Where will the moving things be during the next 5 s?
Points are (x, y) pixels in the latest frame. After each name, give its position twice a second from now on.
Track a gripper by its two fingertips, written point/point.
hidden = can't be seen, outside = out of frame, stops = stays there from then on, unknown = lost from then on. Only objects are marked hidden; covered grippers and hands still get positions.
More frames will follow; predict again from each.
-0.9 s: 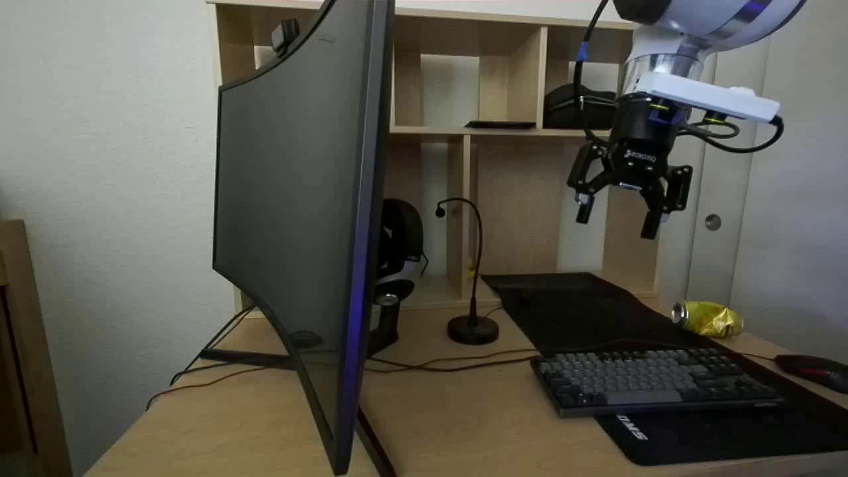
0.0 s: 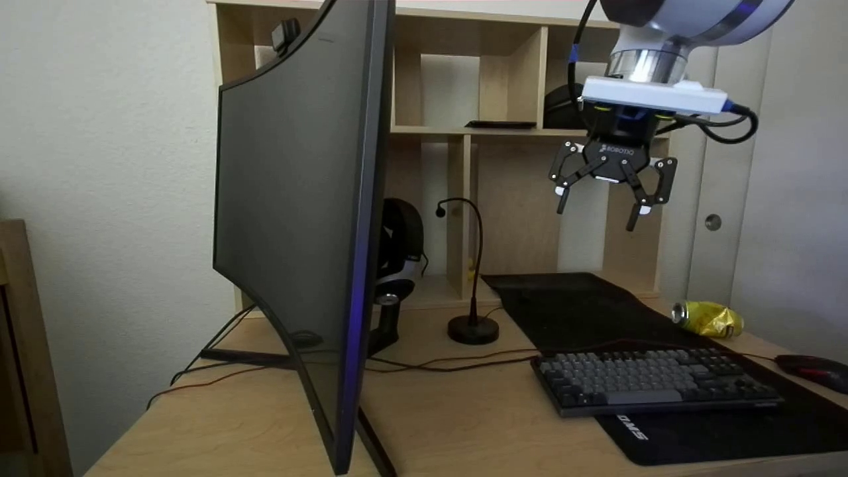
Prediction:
black two-finger gripper: (559, 212)/(629, 231) (564, 184)/(631, 198) (640, 237)/(697, 254) (665, 264)/(711, 282) (680, 287)/(719, 305) (681, 304)/(719, 323) (682, 322)/(719, 340) (681, 333)/(717, 351) stops

